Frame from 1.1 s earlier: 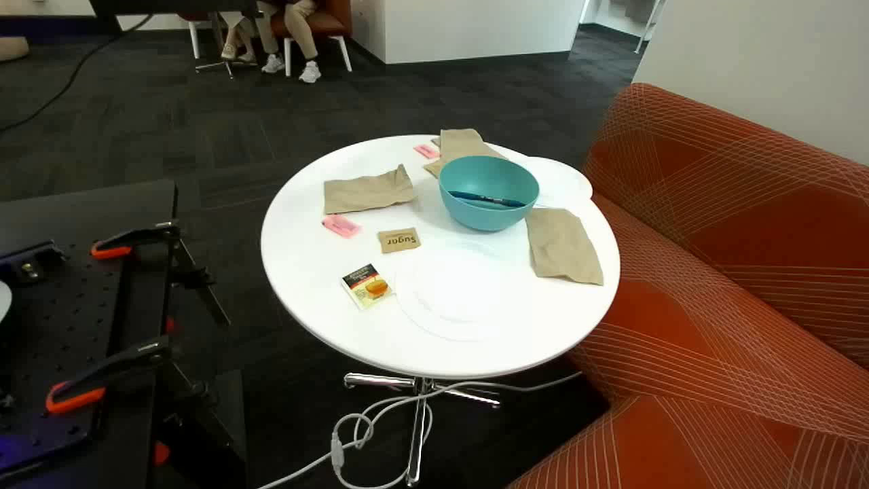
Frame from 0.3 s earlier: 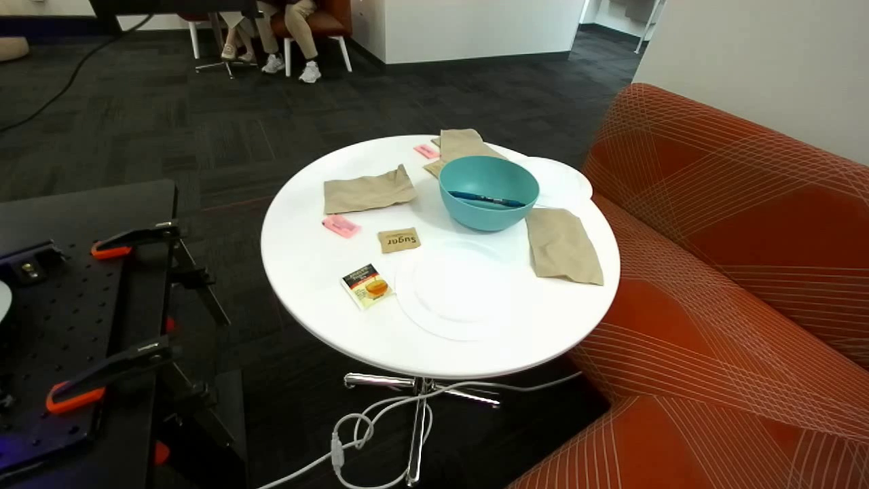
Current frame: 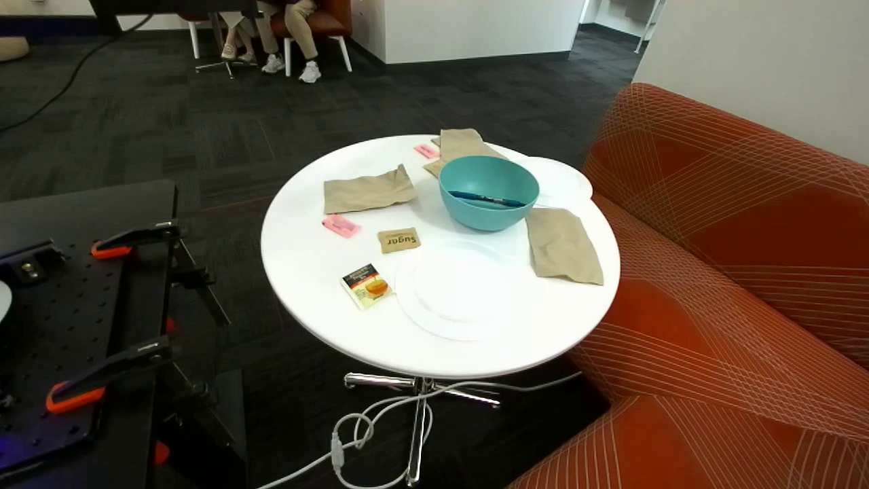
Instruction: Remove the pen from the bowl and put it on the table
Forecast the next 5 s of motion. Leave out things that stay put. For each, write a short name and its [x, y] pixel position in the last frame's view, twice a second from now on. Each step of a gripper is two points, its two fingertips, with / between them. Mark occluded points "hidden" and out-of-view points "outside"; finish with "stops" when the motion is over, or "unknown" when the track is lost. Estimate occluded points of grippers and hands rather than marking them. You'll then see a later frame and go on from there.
blue pen: [487, 200] [487, 200] [487, 200] [487, 200] [487, 200] [487, 200] [487, 200] [488, 200] [488, 200] [491, 195] [496, 158]
gripper: outside [407, 16]/outside [456, 85]/[457, 62] [462, 138]/[467, 114] [460, 142]/[466, 118] [462, 154]/[467, 130] [477, 177]/[482, 152] [486, 201]/[490, 177] [490, 215]/[492, 199] [496, 211]/[497, 207] [512, 176]/[512, 173]

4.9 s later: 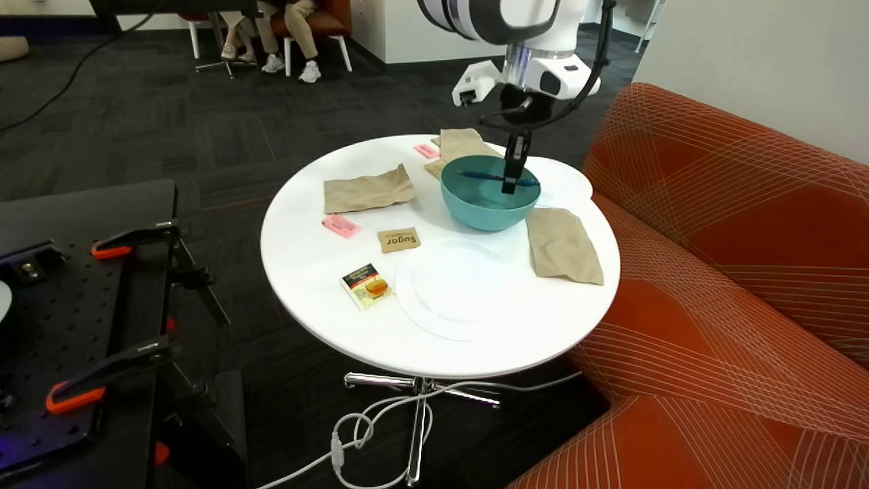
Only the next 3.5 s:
blue pen: [498, 178] [488, 103] [442, 101] [393, 105] [354, 116] [355, 146] [360, 168] [360, 175]
gripper: [507, 192]/[508, 188] [506, 120]/[506, 117] [433, 72]/[432, 69] [383, 85]/[381, 82] [370, 127]/[368, 124] [370, 153]/[369, 150] [373, 162]/[370, 155] [384, 159]/[375, 139]

